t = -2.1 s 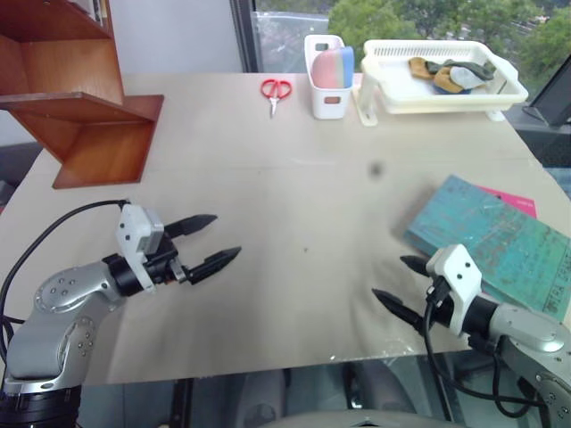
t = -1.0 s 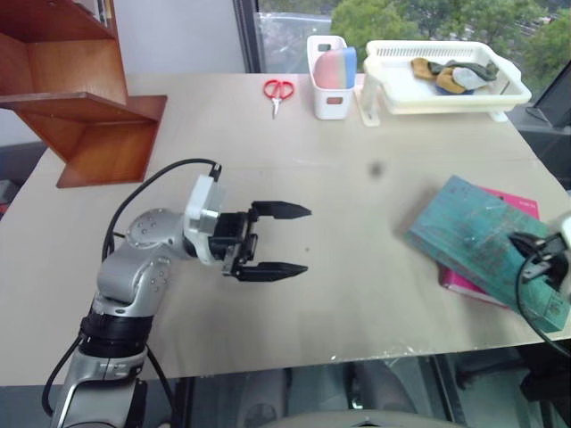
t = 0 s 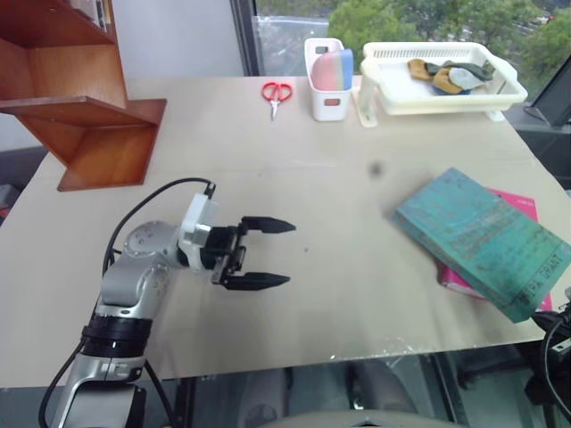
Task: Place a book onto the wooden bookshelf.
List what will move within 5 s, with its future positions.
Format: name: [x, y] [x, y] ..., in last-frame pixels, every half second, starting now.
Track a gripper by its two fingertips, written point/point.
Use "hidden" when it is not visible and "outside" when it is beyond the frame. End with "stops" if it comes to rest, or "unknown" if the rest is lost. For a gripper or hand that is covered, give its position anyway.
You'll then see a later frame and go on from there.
teal book: [482, 242] [480, 238] [483, 240] [486, 230] [489, 225] [484, 222] [484, 222] [464, 217] [424, 214] [367, 217] [375, 218]
pink book: [494, 248] [494, 248] [496, 250] [497, 252] [499, 253] [496, 251] [496, 251] [488, 243] [447, 237] [391, 236] [398, 239]
left gripper: [296, 227]/[291, 278] [295, 225]/[293, 275] [302, 221]/[301, 270] [300, 225]/[303, 274] [300, 225]/[304, 275] [302, 224]/[305, 274] [297, 226]/[302, 276] [296, 225]/[300, 277] [292, 227]/[296, 280] [291, 227]/[295, 280] [285, 223]/[294, 268]
right gripper: [535, 309]/[530, 314] outside [532, 227]/[529, 231] [513, 210]/[511, 213] outside outside outside [526, 220]/[525, 226] [485, 219]/[484, 224] [428, 224]/[427, 229] [490, 210]/[489, 214]

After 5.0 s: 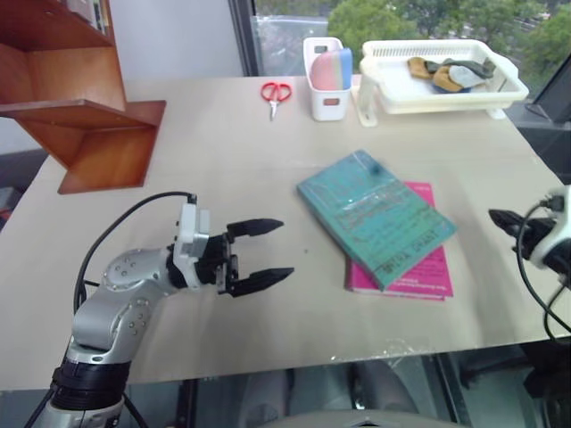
teal book: [375, 218] [375, 218] [377, 217] [386, 216] [390, 215] [391, 215] [389, 213] [359, 184] [278, 94] [165, 53] [91, 71]
left gripper: [285, 223]/[294, 268] [289, 220]/[298, 260] [329, 222]/[324, 230] [353, 216]/[343, 233] [350, 217]/[340, 239] [364, 210]/[356, 233] [358, 208]/[353, 222] [329, 185]/[325, 192] [259, 106]/[253, 101] [176, 46]/[171, 56] [101, 61]/[98, 73]
right gripper: [490, 210]/[489, 214] [460, 236]/[432, 277] [453, 243]/[420, 289] [442, 237]/[408, 284] [439, 234]/[407, 281] [440, 234]/[407, 281] [444, 233]/[411, 280] [431, 217]/[397, 262] [396, 189]/[369, 234] [366, 147]/[342, 194] [354, 104]/[327, 156]

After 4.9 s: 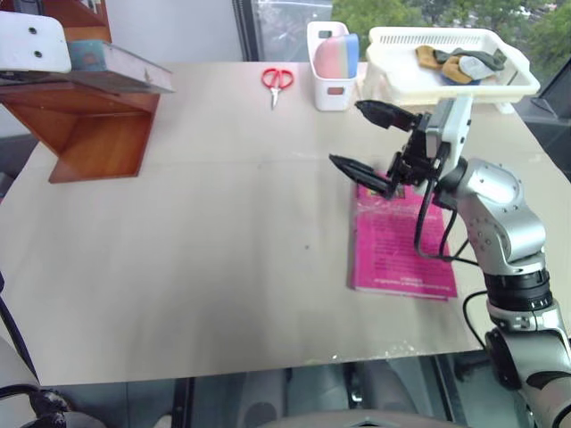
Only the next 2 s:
teal book: [95, 70] [77, 77] [72, 76] stops
left gripper: [103, 59]/[100, 71] [92, 69]/[90, 80] [102, 50]/[118, 93] [127, 34]/[166, 94] [197, 81]/[237, 132]
right gripper: [355, 103]/[328, 155] [349, 108]/[324, 160] [348, 104]/[323, 156] [348, 95]/[323, 147] [357, 119]/[334, 164]

